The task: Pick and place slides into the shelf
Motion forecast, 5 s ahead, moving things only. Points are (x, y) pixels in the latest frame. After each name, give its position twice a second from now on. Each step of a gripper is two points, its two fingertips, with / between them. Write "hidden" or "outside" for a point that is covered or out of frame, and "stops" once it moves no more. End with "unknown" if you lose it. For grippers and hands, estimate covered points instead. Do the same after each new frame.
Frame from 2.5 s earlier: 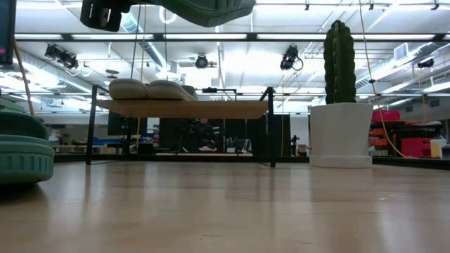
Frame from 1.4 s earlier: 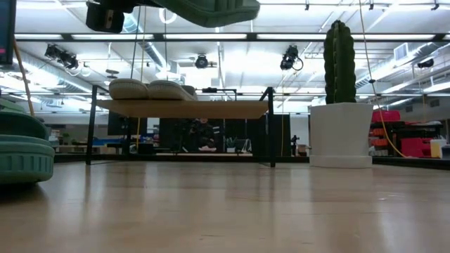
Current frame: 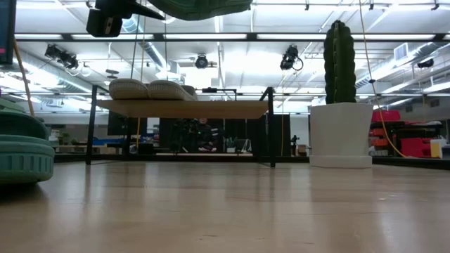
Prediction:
green slide sandal: (199, 2) (197, 3) (195, 5) (198, 7) (215, 22) (232, 37) (227, 54) (221, 70) (218, 78) stops
robot's left gripper: (163, 17)/outside (169, 11)/(171, 5) (170, 13)/(173, 8) (181, 11)/(183, 6) (218, 9)/(219, 4) (239, 35)/(241, 30) (229, 65)/(231, 60) (225, 77)/(228, 73) (219, 86)/(222, 82) (216, 91)/(218, 88) (221, 85)/(224, 81)

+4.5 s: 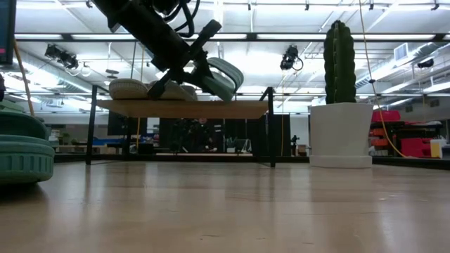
robot's left gripper: (216, 91)/(218, 88) (221, 85)/(224, 81) (216, 91)/(219, 87) (217, 90)/(222, 84) (218, 88)/(224, 80) (222, 80)/(228, 70) (215, 77)/(218, 72) (203, 82)/(206, 78) (204, 81)/(211, 72) (208, 77)/(215, 67) (203, 85)/(214, 71)

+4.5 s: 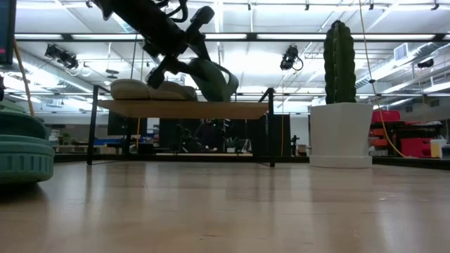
green slide sandal: (214, 80) (211, 82) (208, 84) (209, 83) (212, 82) (213, 83) (208, 86) (210, 86) (212, 89) (209, 88) (207, 88)
robot's left gripper: (208, 77)/(215, 67) (203, 85)/(214, 71) (202, 89)/(218, 69) (209, 82)/(224, 60) (212, 82)/(226, 60) (216, 85)/(228, 63) (209, 95)/(224, 74) (212, 93)/(228, 71) (209, 98)/(226, 77) (208, 93)/(224, 71) (185, 88)/(204, 69)

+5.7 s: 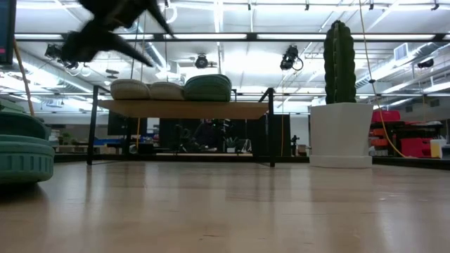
green slide sandal: (21, 146) (21, 146) (21, 146) (21, 146) (21, 146) (21, 146) (21, 146) (21, 144) (21, 121) (55, 59) (104, 15)
robot's left gripper: (158, 63)/(179, 37) (55, 61)/(77, 37) outside outside outside outside outside outside outside (37, 57)/(36, 57) outside

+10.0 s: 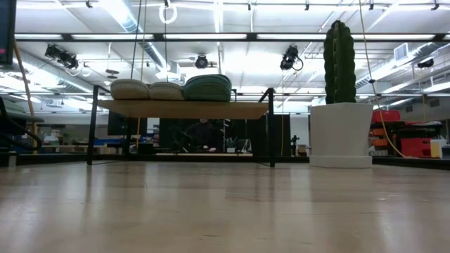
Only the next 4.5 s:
green slide sandal: hidden (234, 1) (239, 5) (247, 10) (255, 26) (265, 54) (276, 66) (268, 68) (266, 73) (264, 76)
robot's right gripper: outside outside outside outside (269, 2)/outside (287, 35)/(289, 32) (291, 40)/(292, 38) (282, 45)/(283, 43) (280, 52)/(280, 50) (276, 67)/(276, 65)

